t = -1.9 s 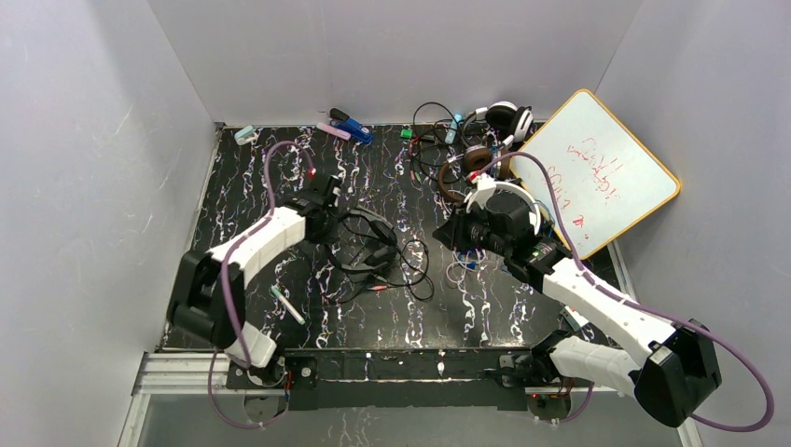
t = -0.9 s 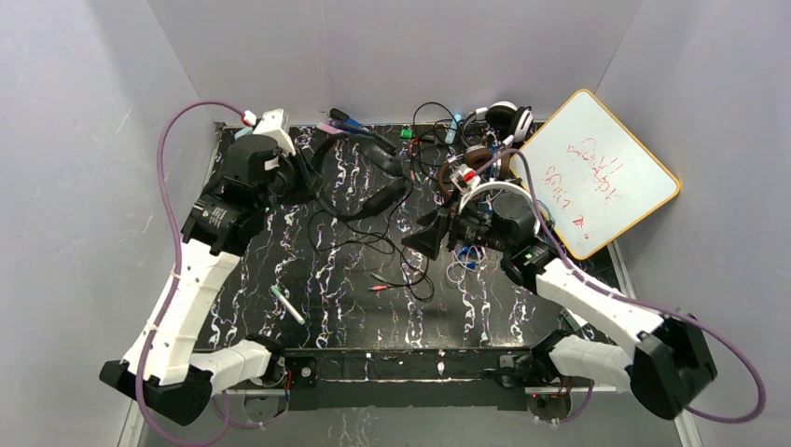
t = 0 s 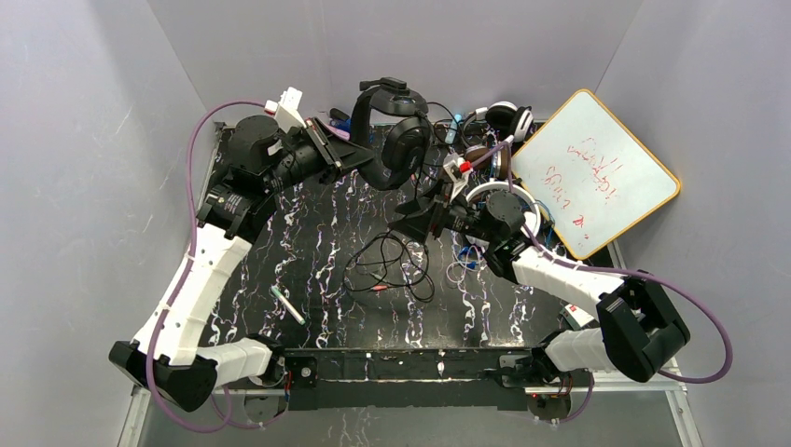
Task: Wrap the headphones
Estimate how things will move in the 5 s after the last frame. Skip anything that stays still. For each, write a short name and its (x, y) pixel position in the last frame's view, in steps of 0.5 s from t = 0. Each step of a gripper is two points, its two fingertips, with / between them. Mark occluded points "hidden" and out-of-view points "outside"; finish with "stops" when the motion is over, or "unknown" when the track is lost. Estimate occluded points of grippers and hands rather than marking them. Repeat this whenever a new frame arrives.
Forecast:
black wired headphones: (391, 135) (391, 130) (393, 127) (397, 140) (403, 163) (415, 171) (433, 182) (423, 220) (392, 238) (391, 237) (407, 244)
robot's left gripper: (371, 154)/(372, 153) (371, 149)/(372, 149) (375, 148)/(376, 147) (375, 152)/(376, 152) (379, 181)/(380, 181) (389, 182)/(390, 181) (417, 197)/(417, 196) (412, 235)/(413, 236) (358, 212)/(359, 213) (349, 205)/(350, 206) (378, 216)/(378, 217)
robot's right gripper: (388, 223)/(395, 208) (400, 243)/(413, 219) (375, 252)/(383, 229) (390, 208)/(391, 208) (428, 180)/(428, 180) (419, 196)/(419, 196) (409, 199)/(409, 199) (422, 183)/(422, 183) (433, 199)/(433, 199) (420, 216)/(420, 216) (419, 221)/(419, 221)

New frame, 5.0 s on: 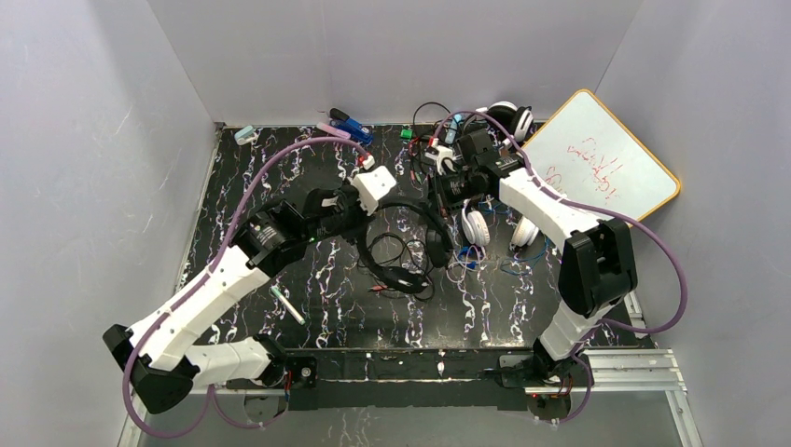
black wired headphones: (405, 245) (402, 212) (381, 160) (363, 159) (364, 200) (393, 245) (385, 262) (390, 241) (394, 221) (398, 203) (400, 209)
robot's left gripper: (377, 216)/(378, 217) (404, 207)/(405, 207) (381, 157)/(382, 157) (353, 154)/(353, 154) (369, 188)/(370, 188) (371, 232)/(372, 233) (361, 234)/(362, 235) (341, 218)/(342, 218) (348, 210)/(350, 210) (364, 204)/(365, 204) (366, 211)/(367, 210)
robot's right gripper: (419, 221)/(419, 221) (401, 227)/(401, 227) (404, 237)/(404, 237) (417, 223)/(417, 223) (425, 181)/(425, 181) (416, 168)/(416, 168) (411, 179)/(412, 179) (413, 199)/(413, 199) (398, 217)/(398, 217) (398, 235)/(398, 235) (386, 247)/(386, 247)

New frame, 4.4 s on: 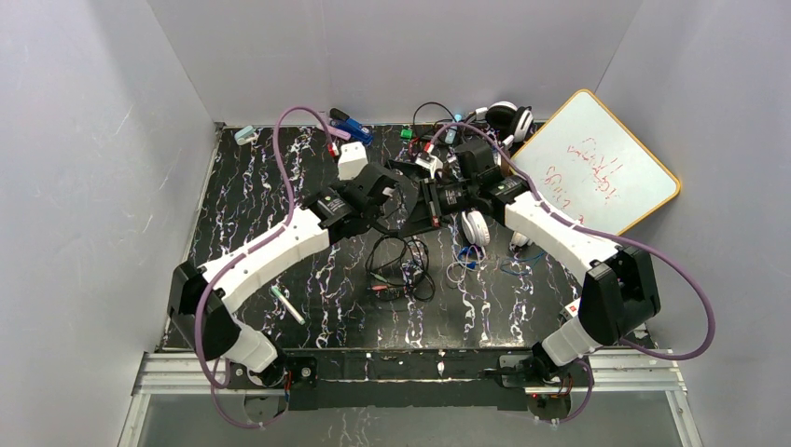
black wired headphones: (398, 202) (400, 209) (401, 215) (402, 215) (395, 200) (387, 180) (386, 186) (386, 190) (386, 191) (383, 194) (379, 193)
robot's left gripper: (364, 204)/(365, 204) (364, 211)/(365, 210) (372, 211)/(373, 211) (372, 214)/(373, 214) (365, 210)/(366, 210) (350, 192)/(351, 192) (347, 195)/(348, 195) (349, 199)/(351, 199) (350, 199)/(351, 199) (349, 199)/(350, 199) (345, 205)/(346, 205)
robot's right gripper: (399, 235)/(399, 235) (388, 246)/(388, 246) (380, 245)/(380, 245) (375, 253)/(375, 253) (387, 251)/(388, 251) (393, 266)/(399, 264) (371, 190)/(381, 188) (352, 171)/(363, 171) (354, 162)/(356, 162) (341, 167)/(341, 167) (369, 195)/(370, 194)

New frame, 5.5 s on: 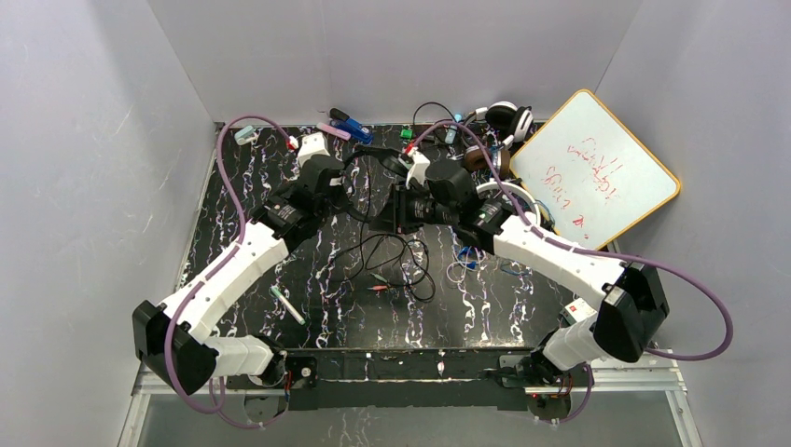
black wired headphones: (376, 186) (381, 160) (387, 150) (392, 152) (389, 144) (395, 140) (417, 157) (406, 228) (376, 261) (369, 253) (366, 247)
robot's left gripper: (343, 193)/(344, 192) (342, 170)/(343, 170) (347, 159)/(348, 159) (349, 163)/(350, 163) (339, 150)/(340, 149) (348, 144)/(349, 144) (388, 161)/(390, 161) (378, 204)/(379, 205) (366, 217)/(367, 219) (364, 201)/(364, 202) (353, 200)/(354, 201)
robot's right gripper: (369, 225)/(375, 225) (392, 269)/(407, 258) (374, 280)/(383, 257) (348, 257)/(354, 246) (374, 252)/(374, 252) (380, 259)/(381, 259) (401, 230)/(401, 230) (409, 228)/(409, 228) (411, 245)/(410, 245) (404, 241)/(403, 240) (400, 233)/(399, 233)

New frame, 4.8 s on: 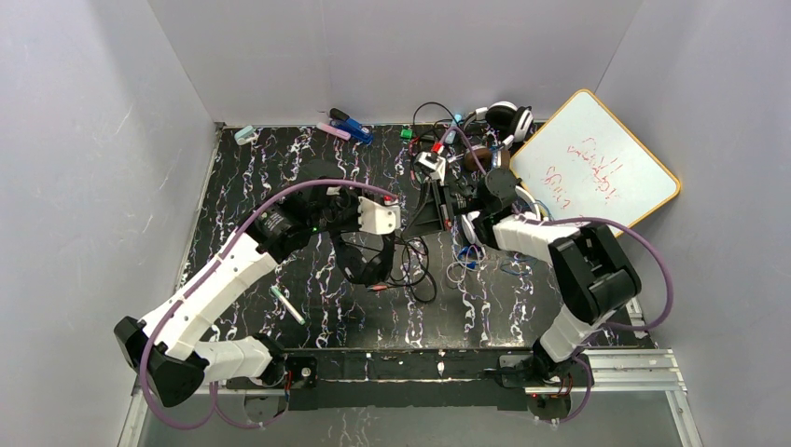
black wired headphones: (365, 248) (367, 244) (365, 240) (369, 232) (380, 217) (390, 200) (395, 187) (396, 176) (399, 162) (399, 158) (393, 166)
robot's left gripper: (356, 201)/(356, 203) (352, 198)/(352, 199) (346, 198)/(347, 199) (346, 200)/(346, 201) (350, 191)/(351, 192) (355, 183)/(356, 183) (350, 181)/(352, 181) (349, 183)/(350, 183) (357, 176)/(358, 176) (360, 177)/(361, 176) (346, 187)/(348, 186)
robot's right gripper: (402, 235)/(401, 235) (397, 228)/(396, 228) (394, 221)/(394, 221) (390, 214)/(389, 215) (386, 216)/(387, 216) (381, 224)/(384, 222) (381, 225)/(382, 225) (385, 247)/(385, 247) (385, 265)/(390, 261) (389, 270)/(398, 261) (391, 263)/(399, 256)

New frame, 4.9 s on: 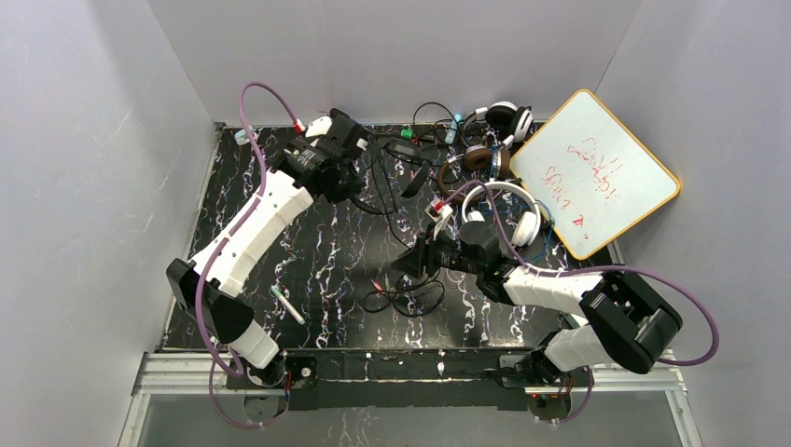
black wired headphones: (394, 170) (388, 154) (400, 150) (402, 149) (402, 149) (402, 151) (402, 152) (390, 147) (387, 141) (399, 157) (401, 205)
robot's left gripper: (350, 191)/(351, 191) (350, 174)/(351, 173) (365, 169)/(366, 169) (365, 168)/(367, 168) (367, 168)/(368, 168) (366, 169)/(368, 169) (365, 170)/(366, 169) (352, 165)/(353, 164) (344, 152)/(345, 151) (370, 165)/(371, 165) (363, 203)/(364, 204)
robot's right gripper: (391, 263)/(399, 257) (395, 268)/(399, 263) (396, 269)/(409, 253) (401, 266)/(420, 248) (400, 260)/(419, 243) (396, 255)/(411, 244) (408, 262)/(408, 262) (410, 276)/(410, 276) (412, 272)/(412, 272) (425, 243)/(425, 243) (434, 195)/(434, 195)

